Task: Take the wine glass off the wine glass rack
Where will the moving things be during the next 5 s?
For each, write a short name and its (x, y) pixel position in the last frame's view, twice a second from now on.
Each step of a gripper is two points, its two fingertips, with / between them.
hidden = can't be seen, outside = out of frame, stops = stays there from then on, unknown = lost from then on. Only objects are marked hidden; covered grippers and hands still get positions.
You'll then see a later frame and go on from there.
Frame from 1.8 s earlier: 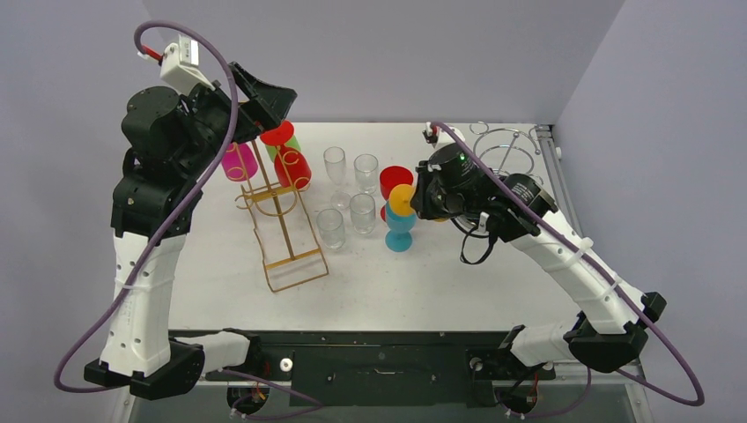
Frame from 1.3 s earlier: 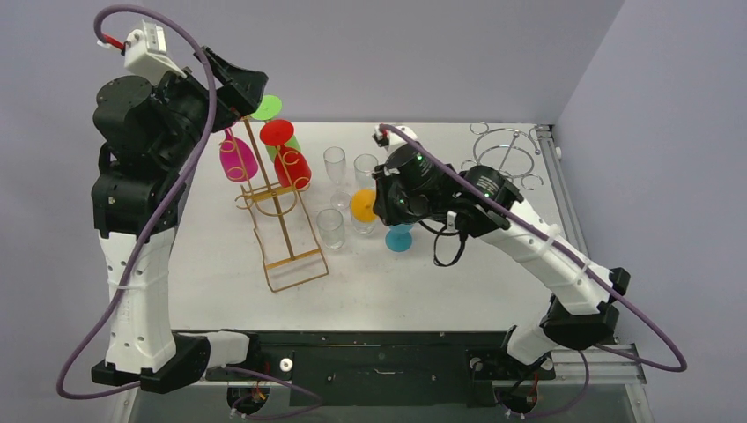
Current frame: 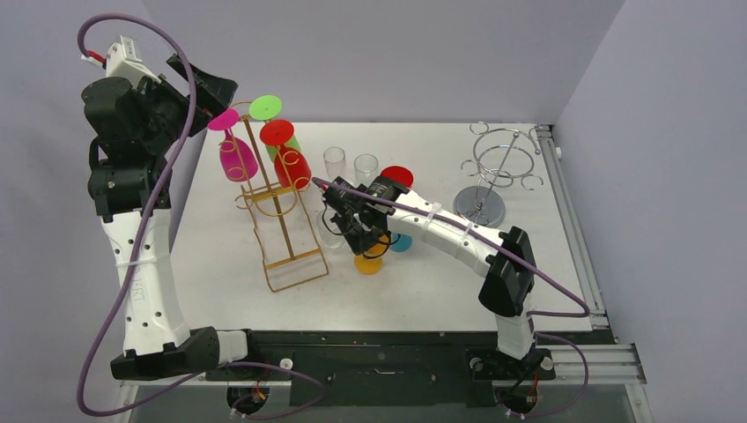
pink wine glass: (235, 152) (235, 152) (235, 152) (235, 152) (235, 152) (235, 152) (235, 152) (233, 151) (228, 150) (222, 149) (218, 146)
robot's left gripper: (205, 104)/(232, 83) (205, 104)/(231, 82) (204, 105)/(229, 83) (197, 108)/(221, 84) (187, 132)/(202, 102) (195, 135)/(199, 118) (206, 126)/(208, 118) (209, 120)/(209, 119) (208, 117)/(208, 117) (205, 116)/(205, 116) (198, 113)/(198, 113)
robot's right gripper: (360, 252)/(360, 252) (359, 253)/(360, 252) (351, 248)/(358, 244) (360, 232)/(379, 223) (384, 187)/(406, 186) (384, 181)/(405, 181) stops

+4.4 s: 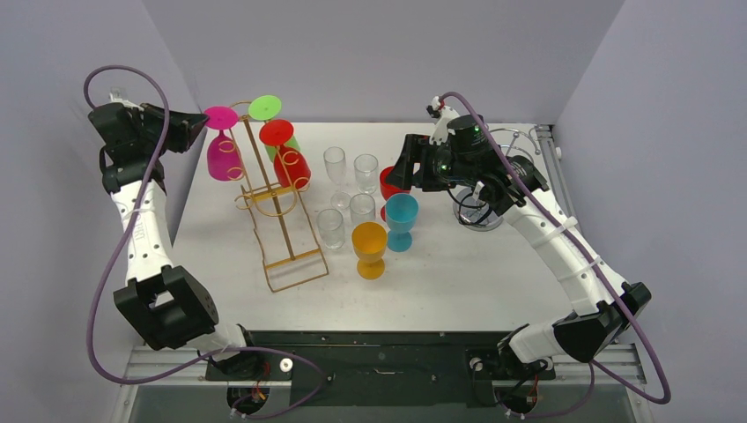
pink wine glass: (223, 150) (218, 146) (215, 145) (212, 141) (202, 132) (189, 105) (232, 60) (316, 45) (384, 64) (400, 72) (411, 79)
robot's left gripper: (206, 116)/(206, 116) (199, 114)/(199, 114) (193, 113)/(193, 113) (191, 111)/(191, 111) (189, 107)/(189, 107) (158, 72)/(158, 72) (204, 15)/(204, 15) (302, 4)/(302, 4) (343, 28)/(343, 28) (345, 27)/(345, 27) (351, 34)/(351, 34)
robot's right gripper: (388, 179)/(407, 180) (388, 179)/(407, 180) (389, 180)/(409, 181) (390, 180)/(410, 181) (390, 180)/(410, 181) (395, 175)/(416, 176) (410, 132)/(432, 138) (426, 98)/(440, 106) (429, 90)/(436, 95) (427, 89)/(431, 91) (428, 89)/(426, 88)

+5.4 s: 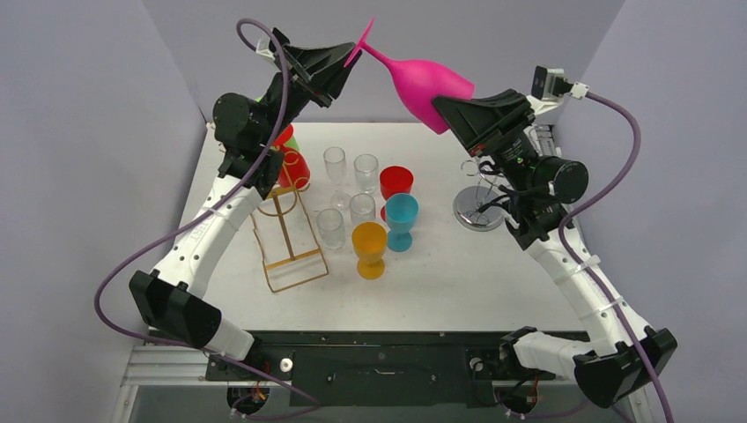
pink wine glass: (420, 84) (451, 105) (450, 167) (447, 212) (438, 239) (425, 248) (420, 251) stops
robot's left gripper: (356, 45)/(354, 44) (367, 83)/(348, 55) (342, 124)/(353, 111) (319, 132)/(342, 124) (304, 125)/(331, 119) (294, 123)/(321, 117) (291, 123)/(317, 117) (292, 125)/(317, 117) (293, 125)/(319, 117) (278, 111)/(306, 100) (243, 110)/(277, 94)
robot's right gripper: (435, 95)/(435, 95) (460, 105)/(460, 105) (451, 162)/(451, 162) (451, 222)/(451, 222) (426, 242)/(426, 242) (410, 249)/(410, 249) (406, 254)/(406, 254) (406, 258)/(407, 258) (403, 254)/(409, 253) (409, 244)/(418, 243) (388, 179)/(400, 180)

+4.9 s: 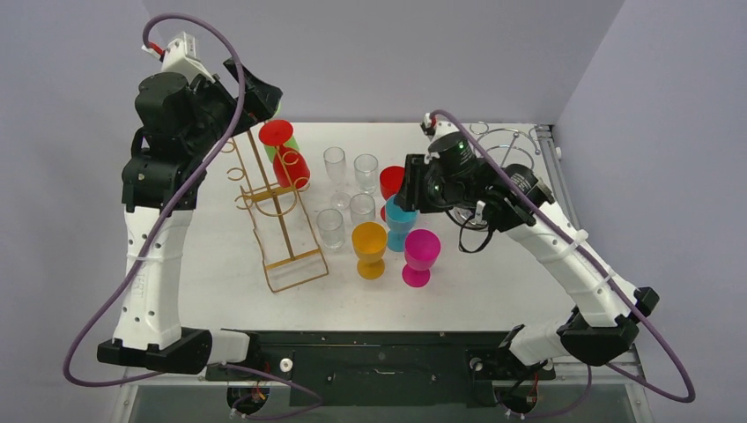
robot's left gripper: (245, 106)/(278, 90) (215, 125)/(253, 107) (186, 147)/(225, 126) (191, 152)/(229, 131) stops
robot's right gripper: (397, 199)/(409, 199) (328, 129)/(341, 132) (292, 112)/(302, 117) (287, 122)/(294, 126) (288, 126)/(295, 130) (285, 126)/(287, 128) (283, 125)/(284, 127) (283, 126)/(285, 128) (283, 130)/(284, 131) (285, 128)/(285, 128) (290, 127)/(290, 127)

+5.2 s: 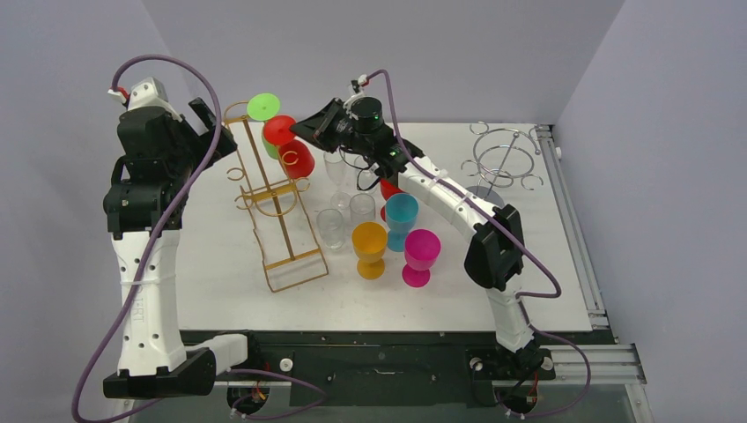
red wine glass: (292, 151) (293, 145) (296, 142) (299, 139) (302, 136) (306, 130) (323, 121) (344, 119) (353, 119) (363, 118) (368, 120)
robot's left gripper: (191, 154)/(228, 134) (193, 153)/(229, 133) (194, 152)/(230, 131) (195, 151)/(231, 131) (196, 151)/(232, 131) (199, 149)/(235, 129) (228, 129)/(254, 111) (312, 108)/(321, 97) (336, 103)/(340, 96) (346, 104)/(347, 101) (357, 106)/(357, 106)
robot's right gripper: (291, 127)/(291, 127) (295, 121)/(295, 121) (299, 117)/(299, 117) (302, 115)/(302, 115) (304, 112)/(304, 112) (309, 108)/(309, 108) (326, 96)/(326, 96) (351, 105)/(351, 105) (366, 103)/(366, 103) (370, 102)/(370, 102) (374, 100)/(378, 104)

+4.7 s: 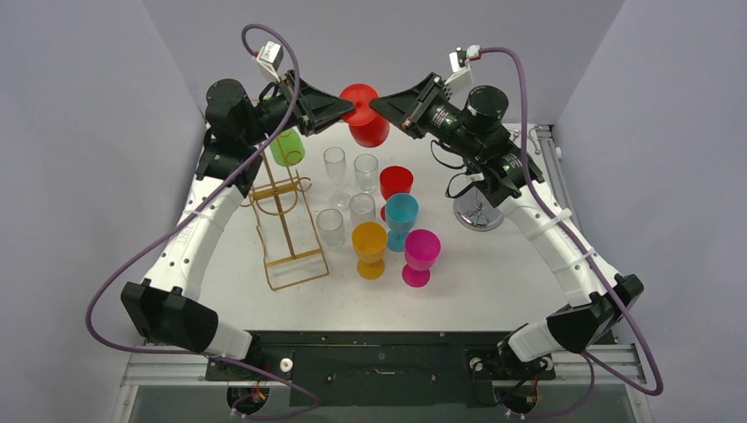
red wine glass: (365, 118) (369, 122) (367, 111) (373, 101) (386, 96) (402, 95) (437, 99) (491, 179) (504, 236) (476, 232) (463, 230)
robot's left gripper: (353, 106)/(353, 104) (357, 104)/(357, 104) (337, 89)/(337, 89) (332, 78)/(332, 78) (331, 75)/(331, 75) (337, 80)/(327, 73) (351, 115)/(323, 88) (355, 147)/(356, 127) (331, 138)/(348, 128) (281, 122)/(313, 110) (264, 118)/(296, 103)
robot's right gripper: (372, 102)/(372, 102) (391, 100)/(400, 109) (428, 119)/(437, 123) (402, 126)/(406, 126) (397, 117)/(395, 114) (403, 110)/(403, 110) (440, 103)/(440, 103) (499, 176)/(499, 176) (489, 233)/(489, 233) (461, 225)/(461, 225) (449, 228)/(449, 228)

